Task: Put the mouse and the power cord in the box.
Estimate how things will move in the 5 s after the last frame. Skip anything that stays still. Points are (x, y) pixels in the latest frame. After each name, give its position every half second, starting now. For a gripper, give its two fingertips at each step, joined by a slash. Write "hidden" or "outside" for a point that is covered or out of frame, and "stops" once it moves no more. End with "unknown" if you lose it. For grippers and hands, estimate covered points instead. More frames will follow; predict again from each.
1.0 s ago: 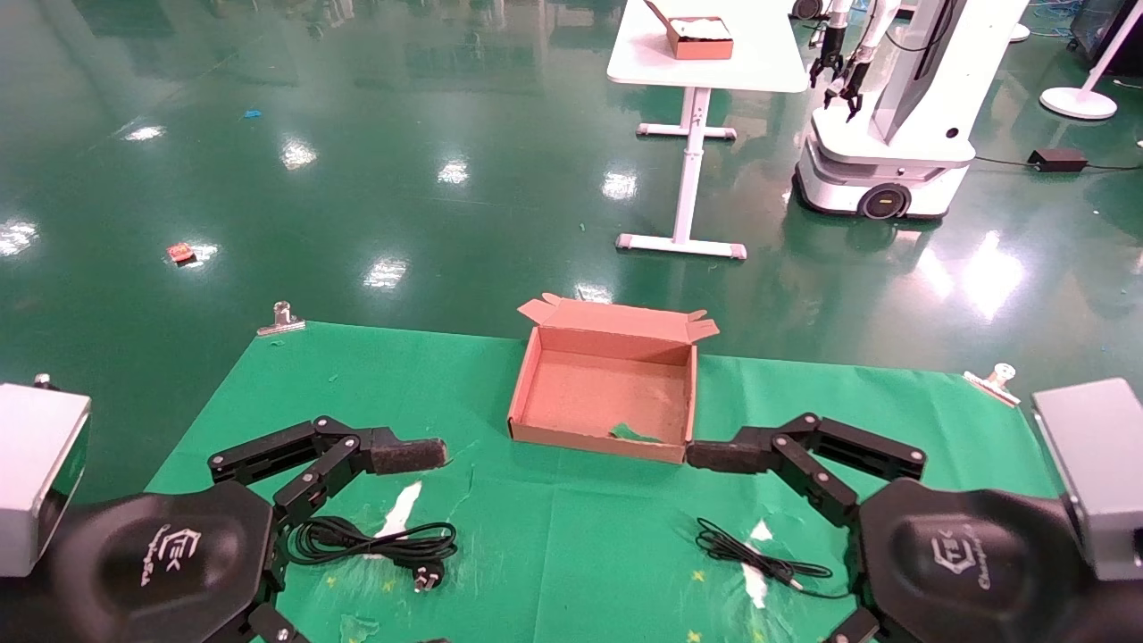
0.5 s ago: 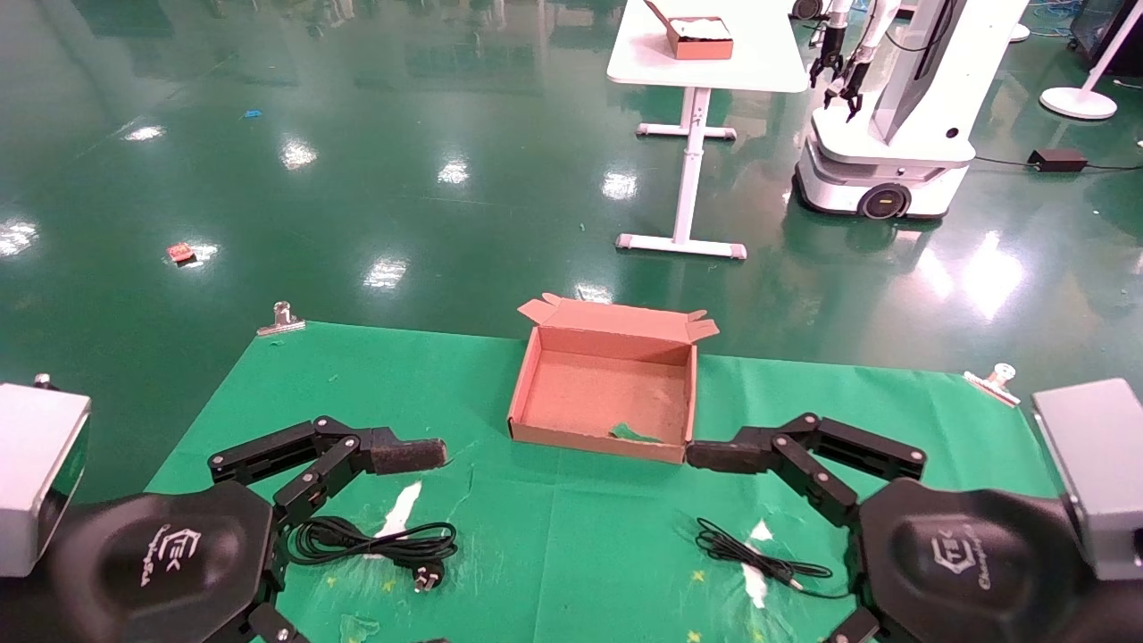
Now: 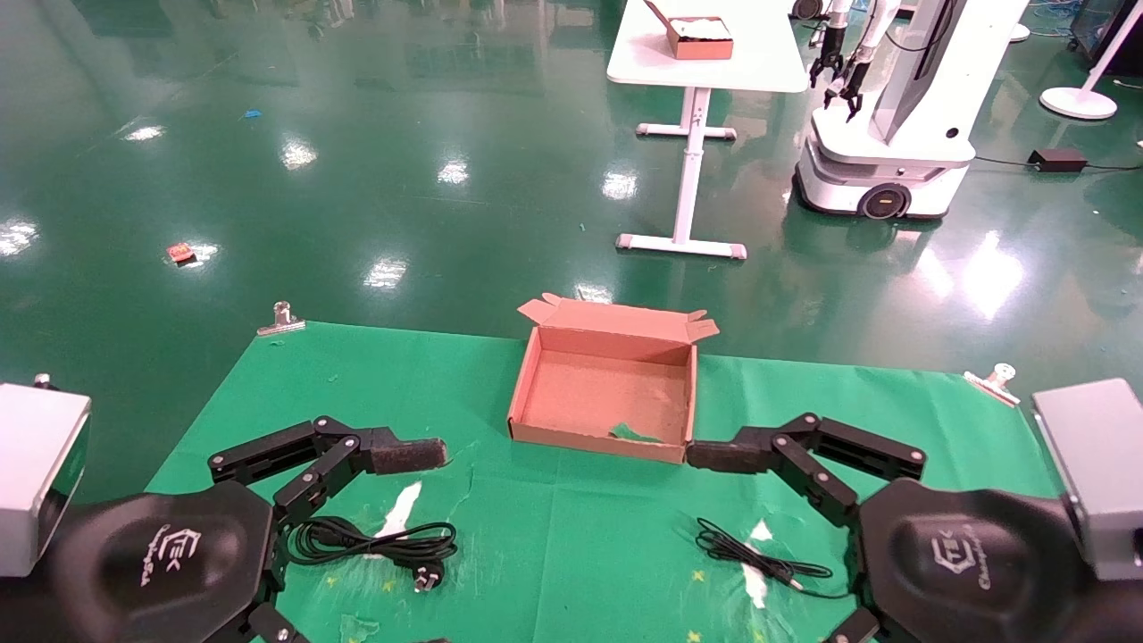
black wired mouse: (864, 555) (864, 555) (864, 555) (864, 555) (864, 555) (864, 555) (865, 552) (866, 532) (867, 512) (822, 477) (707, 420)
bundled black power cord: (371, 545) (371, 545) (371, 545) (371, 545) (371, 545) (371, 545) (371, 540) (368, 515) (366, 490) (383, 407) (429, 236)
robot's left gripper: (433, 637)/(431, 481) (431, 631)/(432, 516) (401, 576)/(410, 497) (367, 549)/(379, 480) (360, 565)/(375, 496) (359, 567)/(374, 500) (364, 560)/(376, 506) (371, 546)/(377, 519) (371, 524)/(373, 513) (390, 394)/(389, 385) (466, 180)/(461, 171)
robot's right gripper: (701, 611)/(710, 461) (763, 639)/(767, 520) (820, 579)/(821, 499) (795, 571)/(790, 498) (776, 575)/(773, 504) (771, 572)/(771, 503) (768, 565)/(767, 512) (764, 549)/(764, 527) (773, 512)/(773, 506) (800, 327)/(801, 323) (678, 236)/(679, 232)

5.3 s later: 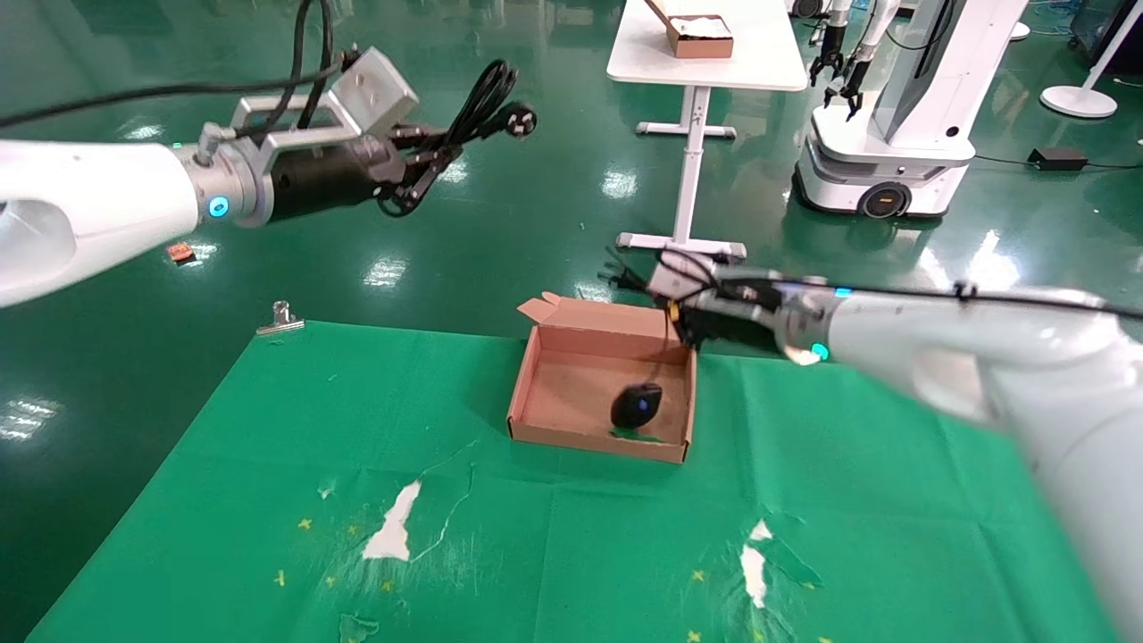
black wired mouse: (638, 386) (640, 397) (643, 407) stops
bundled black power cord: (457, 134) (497, 200) (538, 266) (582, 308) (615, 352) (604, 394) stops
robot's left gripper: (453, 172)/(448, 164) (451, 218)/(446, 209) (532, 281)/(530, 272) (615, 362)/(613, 353) (604, 358)/(601, 348) (605, 369)/(599, 350) (600, 398)/(579, 355) (571, 425)/(538, 357) (514, 485)/(486, 387) (436, 628)/(433, 473) outside/(427, 486)
robot's right gripper: (654, 288)/(656, 285) (633, 318)/(634, 314) (735, 265)/(742, 245) (832, 247)/(851, 196) (836, 257)/(863, 188) (824, 260)/(853, 190) (777, 271)/(816, 203) (739, 300)/(782, 230) (709, 387)/(745, 298) (696, 595)/(707, 447) outside/(703, 479)

